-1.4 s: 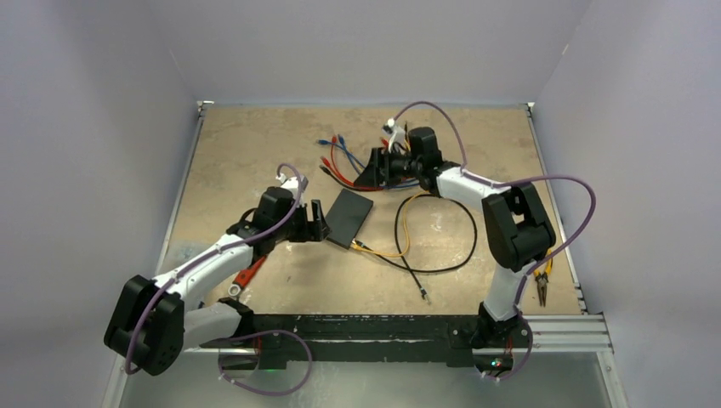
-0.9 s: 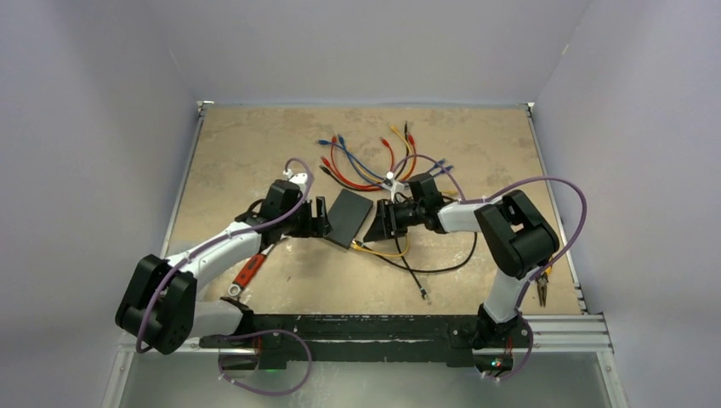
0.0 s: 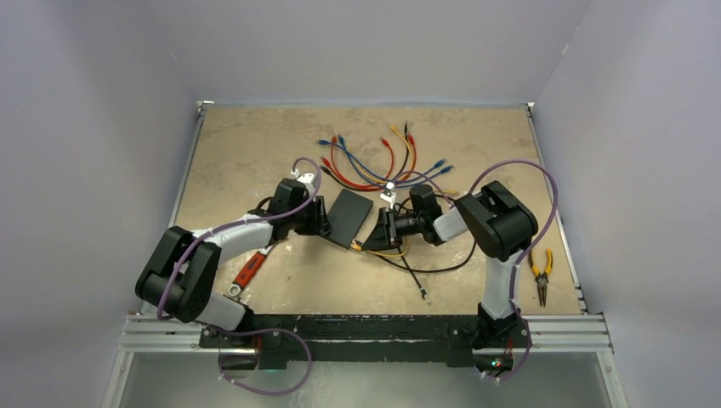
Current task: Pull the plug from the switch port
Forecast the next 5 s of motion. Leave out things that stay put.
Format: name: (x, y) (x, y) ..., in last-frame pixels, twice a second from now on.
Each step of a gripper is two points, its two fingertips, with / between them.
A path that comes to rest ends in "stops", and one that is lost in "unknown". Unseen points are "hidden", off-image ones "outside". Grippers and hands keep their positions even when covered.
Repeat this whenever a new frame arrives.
robot's left gripper: (321, 228)/(331, 228) (323, 225)/(330, 226) (326, 226)/(332, 226) (327, 227)/(333, 227) (321, 229)/(332, 230) (335, 228)/(354, 236) (342, 239)/(358, 249) (344, 238)/(354, 244) (349, 234)/(356, 237) stops
robot's right gripper: (361, 248)/(365, 249) (356, 243)/(359, 245) (354, 239)/(355, 241) (355, 242)/(357, 244) (356, 243)/(357, 244) (356, 244)/(357, 244) (356, 244)/(357, 244) (357, 244)/(358, 245) (361, 239)/(362, 239) (370, 244)/(371, 244) (373, 233)/(375, 233)

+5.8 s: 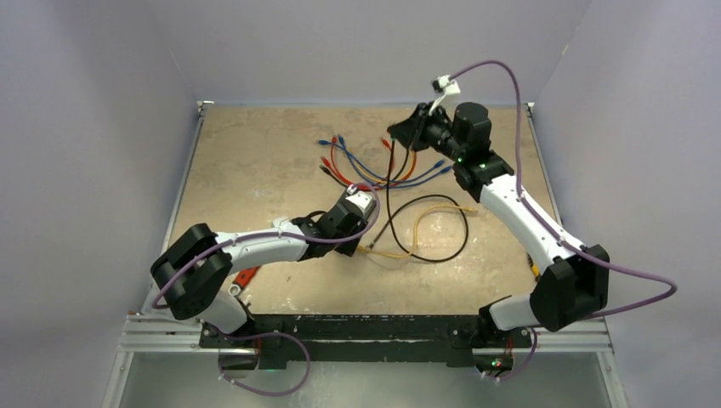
long black network cable: (420, 216) (419, 189) (411, 164) (407, 150) (411, 174) (417, 195) (419, 200) (417, 199) (415, 200) (425, 212) (429, 216)
robot's left gripper: (342, 236)/(355, 243) (351, 240)/(364, 248) (352, 240)/(364, 248) (353, 242)/(366, 250) (358, 245)/(373, 253) (353, 247)/(370, 256) (344, 241)/(368, 251) (336, 228)/(360, 232) (340, 226)/(363, 229) (337, 228)/(361, 231) (328, 220)/(356, 225)
robot's right gripper: (391, 127)/(393, 127) (428, 45)/(431, 44) outside outside (420, 29)/(423, 29) (409, 58)/(412, 59) (404, 66)/(407, 66) (400, 54)/(403, 54) (386, 71)/(388, 72) (377, 102)/(390, 105) (381, 110)/(406, 111)

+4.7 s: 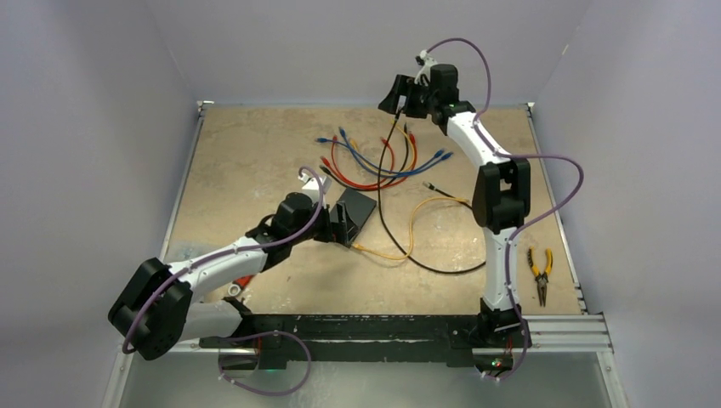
robot's left gripper: (333, 224)/(359, 228) (325, 221)/(352, 226) (311, 217)/(337, 218) (311, 223)/(334, 222) (320, 227)/(334, 226) (324, 232)/(334, 231) (324, 231)/(333, 230) (320, 235)/(338, 237) (338, 232)/(359, 239) stops
robot's right gripper: (379, 107)/(400, 109) (389, 124)/(416, 125) (359, 199)/(379, 193) (361, 241)/(371, 240) (363, 255)/(369, 256) (354, 251)/(359, 254) (352, 249)/(353, 250) stops

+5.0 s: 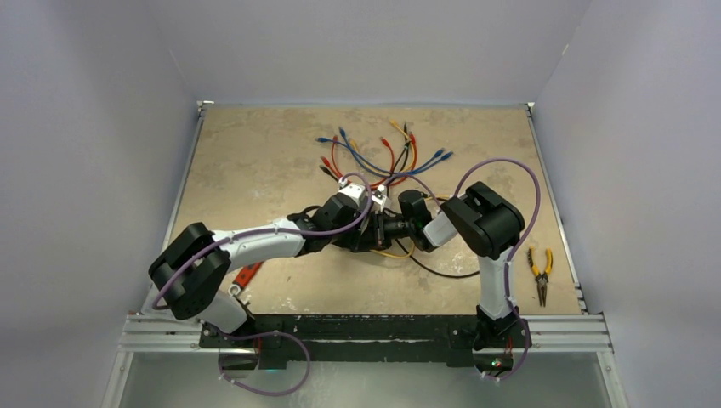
yellow network cable: (411, 225) (411, 225) (412, 227) (413, 226) (417, 226) (422, 224) (414, 183) (416, 158) (410, 134) (397, 134) (383, 141)
robot's left gripper: (340, 231)/(357, 237) (326, 231)/(346, 236) (335, 230)/(356, 238) (344, 225)/(365, 234) (347, 228)/(358, 231) (347, 227)/(359, 231) (337, 234)/(358, 240) (326, 222)/(352, 226) stops
robot's right gripper: (352, 250)/(353, 250) (353, 251)/(354, 251) (354, 253)/(354, 253) (355, 254)/(355, 254) (361, 254)/(362, 254) (368, 243)/(369, 243) (375, 173)/(376, 173) (376, 121)/(377, 120) (359, 90)/(360, 89) (345, 109)/(346, 109) (338, 130)/(345, 129)

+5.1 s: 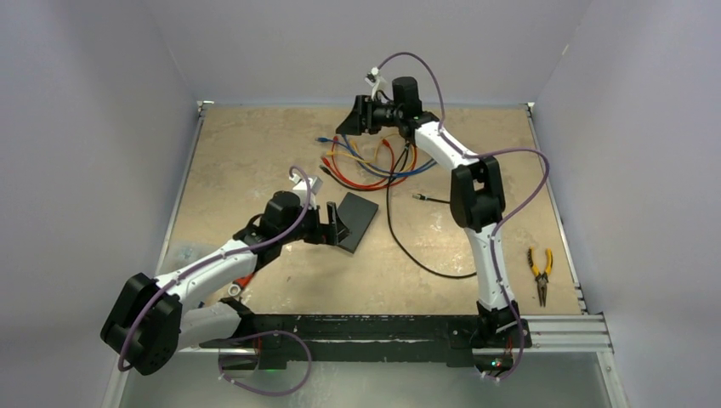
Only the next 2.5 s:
robot's left gripper: (326, 228)/(350, 231) (312, 216)/(332, 213) (275, 191)/(300, 186) (232, 205)/(263, 194) (238, 203)/(272, 200) (241, 194)/(274, 193)
robot's right gripper: (337, 131)/(348, 129) (363, 146)/(383, 139) (408, 181)/(436, 179) (450, 176)/(480, 186) (474, 186)/(505, 196) (466, 169)/(497, 173)

